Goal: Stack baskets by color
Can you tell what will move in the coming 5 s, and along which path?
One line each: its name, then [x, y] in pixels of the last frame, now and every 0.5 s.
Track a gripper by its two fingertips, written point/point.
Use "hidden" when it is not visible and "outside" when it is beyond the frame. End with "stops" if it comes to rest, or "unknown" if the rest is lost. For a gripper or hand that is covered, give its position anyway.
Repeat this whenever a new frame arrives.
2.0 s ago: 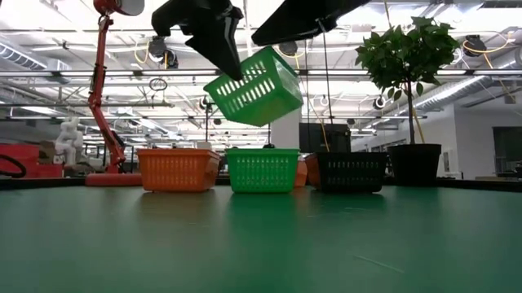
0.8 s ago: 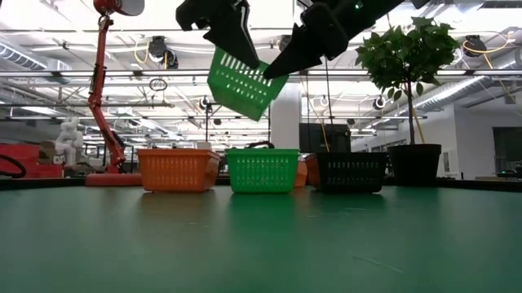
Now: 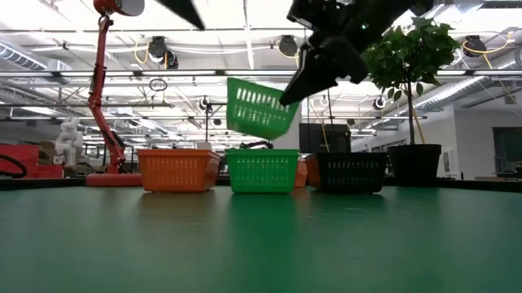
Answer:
green plastic basket: [262, 108] [263, 118] [264, 128] [265, 141] [265, 155] [266, 166] stops
robot's left gripper: [204, 28]/[204, 28] [182, 46]/[182, 46] [185, 47]/[184, 47] [186, 46]/[185, 46] [186, 46]/[186, 46] [186, 46]/[186, 46] [187, 45]/[187, 45] [190, 42]/[190, 42] [191, 39]/[191, 38] [127, 2]/outside outside
robot's right gripper: [277, 103]/[277, 103] [275, 113]/[275, 113] [278, 122]/[278, 122] [278, 125]/[278, 124] [277, 134]/[278, 133] [277, 135]/[277, 133] [279, 141]/[279, 140] [278, 144]/[278, 143] [267, 126]/[267, 127] [293, 95]/[292, 96] [299, 88]/[298, 90]

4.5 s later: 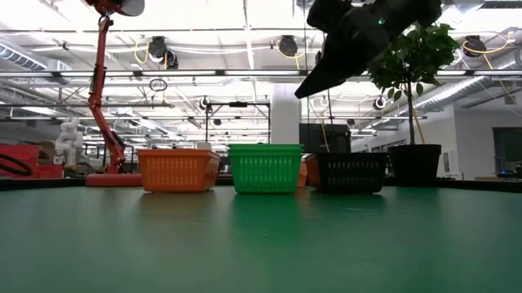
black plastic basket: hidden hidden hidden hidden [53, 131] [152, 55] [218, 76] [245, 84] [262, 82] [281, 84] [300, 87]
robot's left gripper: [127, 2]/outside outside outside outside outside [147, 35]/[147, 35] [215, 70]/[215, 71] [237, 83]/[237, 83] [256, 69]/[256, 69] [264, 60]/[264, 61] [259, 30]/[260, 31]
robot's right gripper: [293, 95]/[292, 96] [299, 88]/[298, 90] [303, 80]/[301, 82] [301, 77]/[299, 79] [280, 43]/[280, 46] [278, 31]/[278, 34] [269, 34]/[269, 34] [269, 57]/[272, 57] [270, 68]/[272, 67] [271, 74]/[271, 74] [292, 74]/[292, 74]

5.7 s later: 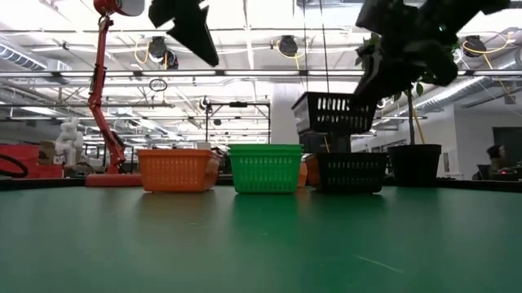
black plastic basket: [335, 113] [345, 143] [340, 142] [342, 144] [343, 151] [345, 159] [346, 167] stops
robot's left gripper: [217, 60]/[218, 65] [224, 62]/[225, 66] [223, 63]/[224, 67] [223, 63]/[224, 67] [223, 63]/[224, 67] [230, 64]/[231, 67] [271, 58]/[276, 58] [269, 88]/[276, 86] [241, 113]/[240, 116] [243, 145]/[236, 149] [242, 155]/[233, 159]
robot's right gripper: [343, 109]/[343, 108] [352, 133]/[352, 132] [347, 133]/[347, 132] [350, 135]/[349, 135] [352, 141]/[350, 139] [350, 129]/[346, 125] [352, 87]/[349, 84] [357, 93]/[355, 88] stops

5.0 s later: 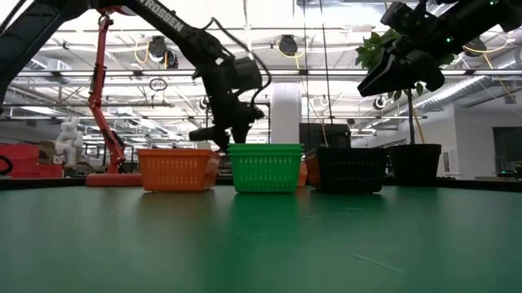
orange plastic basket: [283, 173] hidden hidden [253, 149] [225, 111] [203, 85] [185, 63] [174, 79] [173, 112] [178, 130] [178, 136]
robot's left gripper: [242, 155]/[233, 159] [246, 162]/[237, 166] [242, 163]/[241, 164] [239, 127]/[239, 127] [214, 83]/[214, 83] [192, 59]/[192, 59] [170, 23]/[170, 23] [169, 47]/[169, 47] [178, 86]/[178, 86] [185, 106]/[185, 106] [186, 113]/[186, 114]

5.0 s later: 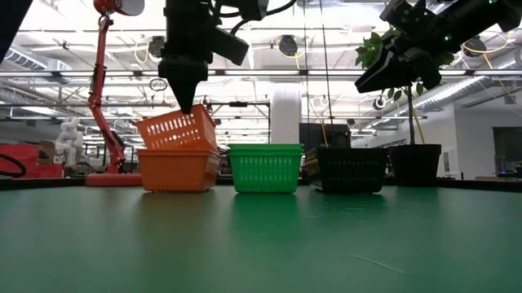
orange plastic basket: [178, 136] [180, 141] [183, 146] [183, 155] [183, 164] stops
robot's left gripper: [186, 113]/[186, 114] [193, 116]/[192, 120] [189, 119]/[188, 120] [187, 101]/[185, 104] [203, 101]/[201, 103] [215, 49]/[215, 49] [168, 48]/[168, 48] [153, 85]/[153, 85] [149, 90]/[149, 90] [136, 81]/[136, 81] [127, 84]/[127, 84]
robot's right gripper: [354, 90]/[352, 85] [354, 90]/[352, 85] [354, 90]/[352, 85] [354, 90]/[352, 85] [354, 88]/[353, 83] [367, 51]/[367, 51] [371, 68]/[371, 68] [379, 93]/[379, 93] [390, 88]/[390, 88] [399, 79]/[399, 79] [401, 75]/[401, 75]

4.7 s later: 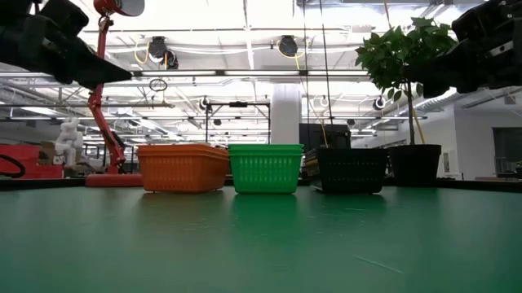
robot's left gripper: [131, 76]/[131, 76] [127, 81]/[127, 81] [126, 80]/[126, 80] [125, 79]/[125, 79] [129, 81]/[129, 81] [132, 89]/[131, 89] stops
robot's right gripper: [400, 74]/[400, 74] [401, 76]/[401, 76] [407, 69]/[407, 69] [410, 83]/[410, 83] stops

